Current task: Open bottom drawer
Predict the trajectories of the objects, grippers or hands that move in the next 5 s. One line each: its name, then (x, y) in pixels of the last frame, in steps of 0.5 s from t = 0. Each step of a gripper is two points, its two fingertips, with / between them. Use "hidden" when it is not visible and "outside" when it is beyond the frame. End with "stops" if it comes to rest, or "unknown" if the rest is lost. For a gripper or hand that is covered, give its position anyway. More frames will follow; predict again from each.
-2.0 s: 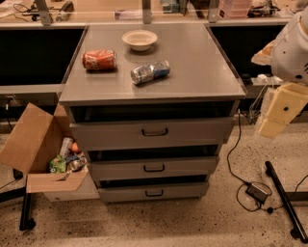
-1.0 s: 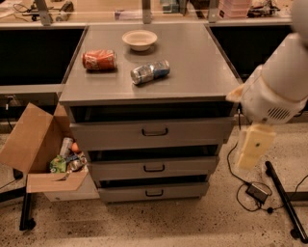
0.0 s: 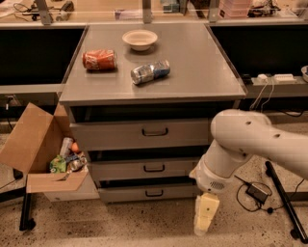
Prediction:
robot gripper with yellow fingers: (190, 176)/(199, 233) (190, 178)/(200, 235) (190, 187)/(198, 235) (189, 195)/(196, 240) (186, 200)/(193, 244) (179, 198)/(189, 238) (174, 196)/(186, 235) (175, 195)/(186, 234) (178, 192)/(188, 230) (179, 184)/(187, 223) (177, 179)/(184, 216)

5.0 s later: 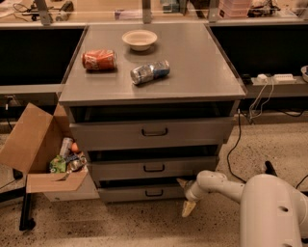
grey drawer with black handle: (154, 190) (154, 190) (154, 192) (154, 195) (154, 197) stops
robot gripper with yellow fingers: (177, 179)/(184, 216) (173, 180)/(180, 212) (175, 186)/(178, 204) (177, 193)/(178, 201) (177, 200)/(178, 207) (177, 204)/(179, 211) (177, 204)/(179, 211) (173, 193)/(181, 222) (172, 187)/(183, 226) (172, 189)/(182, 226) (175, 195)/(182, 227)

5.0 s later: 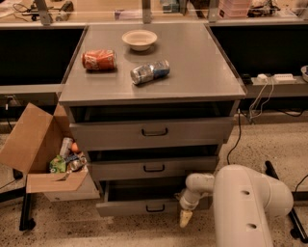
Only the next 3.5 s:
grey drawer with black handle: (154, 198) (154, 201) (155, 205) stops
robot gripper with yellow fingers: (175, 195)/(182, 227) (176, 201)/(179, 219) (178, 208)/(180, 221) (179, 212)/(181, 225) (179, 212)/(181, 225) (179, 209)/(183, 228) (179, 200)/(187, 237) (178, 198)/(189, 237)

